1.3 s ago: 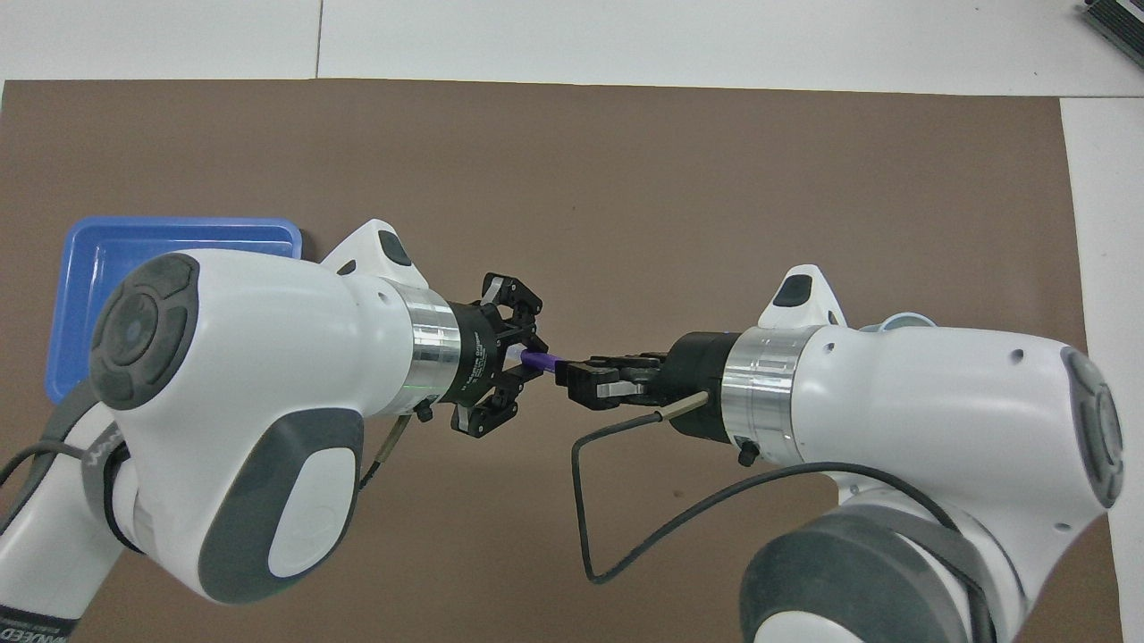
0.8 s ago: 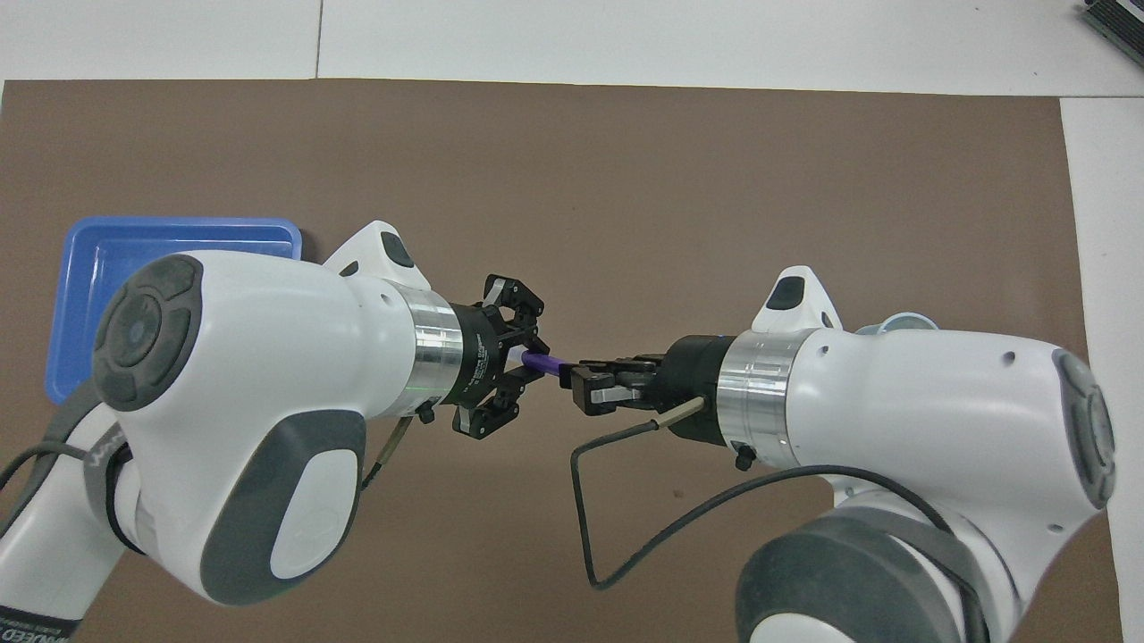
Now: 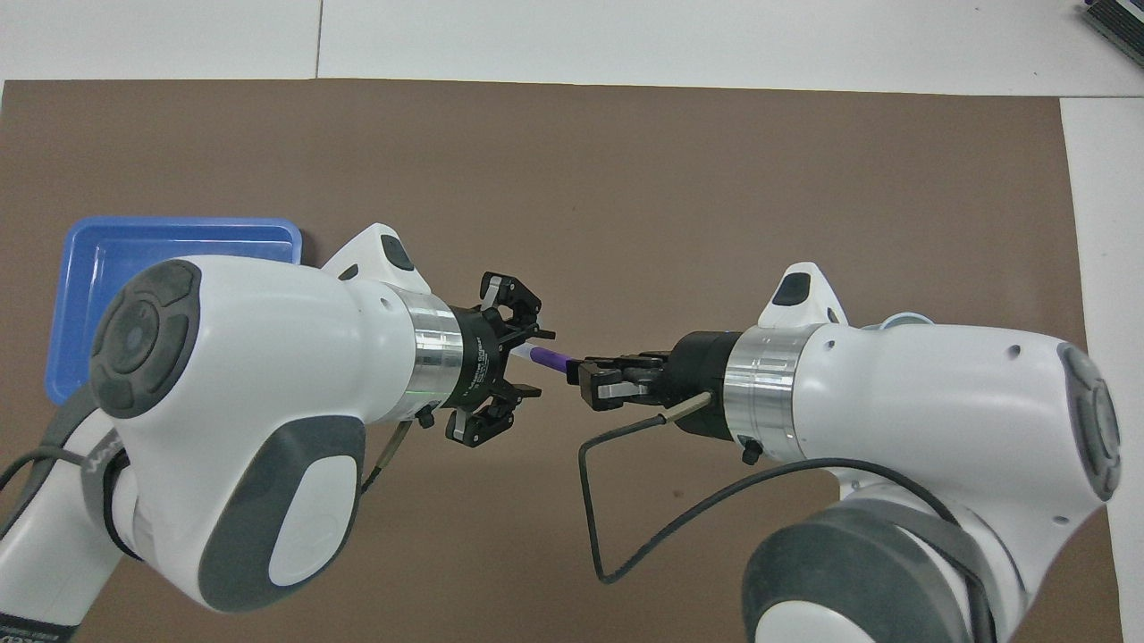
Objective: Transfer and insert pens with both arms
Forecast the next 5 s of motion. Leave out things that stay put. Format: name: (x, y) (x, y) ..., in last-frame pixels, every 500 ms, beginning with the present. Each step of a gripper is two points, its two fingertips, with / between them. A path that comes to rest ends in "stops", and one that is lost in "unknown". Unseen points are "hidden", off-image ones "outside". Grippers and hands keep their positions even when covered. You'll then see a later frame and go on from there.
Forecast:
purple pen: (547, 357) (638, 341) (740, 327) (837, 312) (910, 300) (924, 309) (918, 326) (910, 341) (899, 344) (889, 348) (887, 353)
robot's left gripper: (545, 333)/(534, 384) (505, 289)/(488, 380) (341, 251)/(313, 336) (256, 258)/(202, 327) (153, 312)/(67, 351) (119, 332)/(25, 353) (137, 304)/(43, 321) (141, 312)/(46, 328) (153, 320)/(56, 333) stops
robot's right gripper: (592, 369)/(577, 372) (673, 351)/(658, 354) (778, 334)/(762, 340) (877, 314)/(861, 322) (943, 303)/(928, 312) (960, 309)/(945, 318) (947, 326)/(933, 335) (943, 338)/(930, 347) (924, 338)/(913, 346) (925, 330)/(904, 346) (952, 309)/(893, 353)

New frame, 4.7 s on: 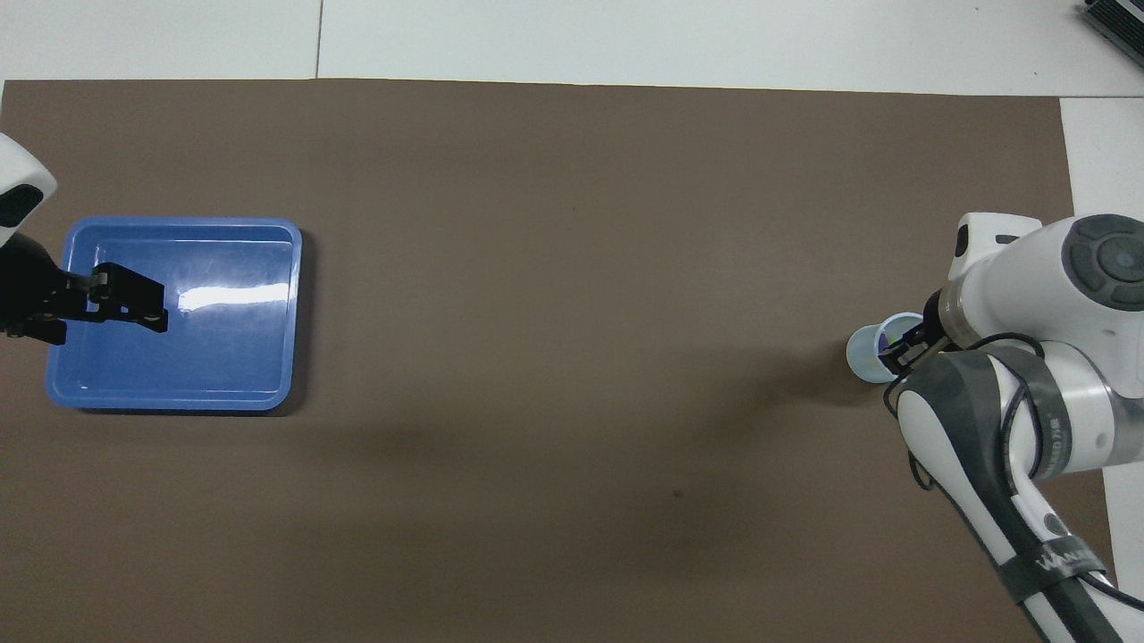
robot's right gripper: (936, 322)/(896, 352) (961, 304)/(901, 347) (988, 283)/(919, 324) (1024, 262)/(946, 302) (1049, 248)/(964, 284) (1096, 233)/(1007, 265) (1104, 230)/(1014, 260) (1112, 231)/(1023, 259) stops

